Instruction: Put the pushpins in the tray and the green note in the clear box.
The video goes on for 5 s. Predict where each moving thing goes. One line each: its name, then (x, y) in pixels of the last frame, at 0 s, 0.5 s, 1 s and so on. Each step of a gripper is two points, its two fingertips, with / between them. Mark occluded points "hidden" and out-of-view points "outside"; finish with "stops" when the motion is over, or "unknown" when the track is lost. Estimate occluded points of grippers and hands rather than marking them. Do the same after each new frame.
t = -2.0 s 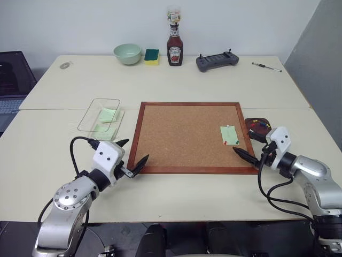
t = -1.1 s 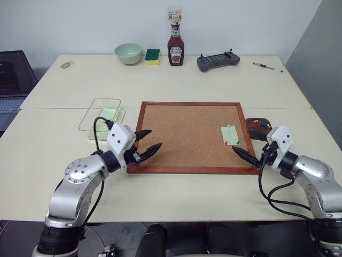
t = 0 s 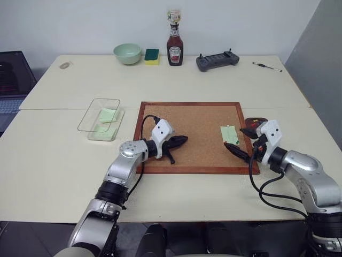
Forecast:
white pushpin: (228, 126) (228, 126) (228, 126) (228, 126) (227, 122) (247, 118) hidden hidden (258, 131) stops
left gripper: (188, 137)/(188, 139) (190, 140)/(190, 141) (192, 141)/(192, 142) (193, 141)/(193, 143) (192, 141)/(192, 143) (194, 143)/(194, 144) stops
right gripper: (223, 143)/(239, 130) (223, 136)/(234, 126) (224, 129)/(231, 123) (227, 126)/(229, 125) (226, 122)/(228, 120) (246, 118)/(247, 116) (262, 127)/(264, 125) (261, 131)/(268, 125) (261, 125)/(275, 119) (250, 134)/(267, 123) (233, 148)/(246, 134)

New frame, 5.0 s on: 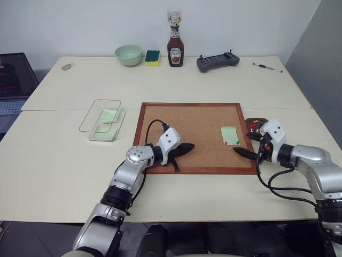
green pushpin: (237, 142) (237, 142) (237, 142) (240, 132) (246, 130) (256, 127) (259, 129) (267, 129) hidden hidden hidden
right gripper: (233, 148)/(246, 134) (235, 144)/(240, 138) (236, 143)/(237, 141) (239, 132)/(240, 131) (245, 130)/(246, 129) (255, 128)/(256, 126) (258, 130)/(259, 128) (266, 130)/(267, 128) (266, 131)/(267, 130) (263, 133)/(271, 126) (260, 130)/(269, 123)

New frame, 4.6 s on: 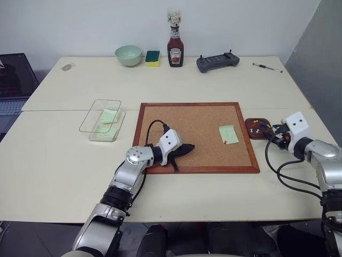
red pushpin: (225, 142) (225, 142) (225, 142) (225, 142) (225, 142) (225, 142) (226, 138) (227, 132) (225, 128) (221, 129) (216, 129)
green paper note: (229, 134) (229, 134) (229, 134) (229, 134) (229, 134) (229, 134) (228, 132) (227, 128) (225, 125) (220, 125) (214, 126)
left gripper: (195, 145)/(195, 147) (195, 145)/(195, 147) (195, 145)/(195, 147) (195, 145)/(195, 147) (196, 145)/(196, 147) (196, 145)/(196, 147) (195, 145)/(195, 147) (195, 145)/(195, 146) (195, 135)/(197, 142) (198, 117)/(203, 135) (207, 117)/(209, 138)
right gripper: (263, 133)/(272, 126) (259, 129)/(268, 122) (255, 125)/(264, 118) (242, 130)/(251, 122) (224, 145)/(230, 136) (223, 145)/(228, 137) (224, 139)/(227, 135) (225, 132)/(226, 130) (223, 129)/(224, 127) (219, 129)/(220, 127) (214, 130)/(215, 128)

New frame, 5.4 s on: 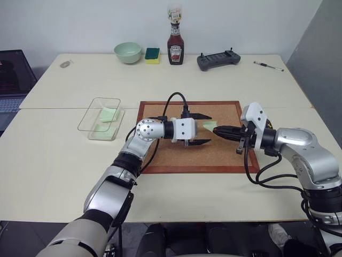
red pushpin: (215, 130) (214, 129) (214, 128) (216, 122) hidden hidden hidden hidden hidden hidden hidden
green paper note: (213, 127) (212, 129) (211, 131) (211, 135) (203, 128) (200, 127) (200, 128) (162, 115) (124, 102) (98, 102) (99, 115)
left gripper: (212, 118)/(212, 140) (214, 123)/(213, 138) (213, 131)/(214, 137) (213, 134)/(213, 136) (206, 129)/(206, 131) (204, 128)/(204, 130) (204, 128)/(204, 131) (164, 116)/(164, 118) (123, 104)/(125, 106) (97, 105)/(99, 106) (89, 110)/(101, 109)
right gripper: (213, 131)/(214, 128) (212, 130)/(213, 128) (211, 129)/(212, 127) (214, 122)/(215, 120) (256, 118)/(258, 117) (260, 123)/(262, 122) (259, 128)/(267, 117) (224, 132)/(231, 116) (189, 136)/(196, 114) (171, 139)/(178, 114) (170, 139)/(177, 113)

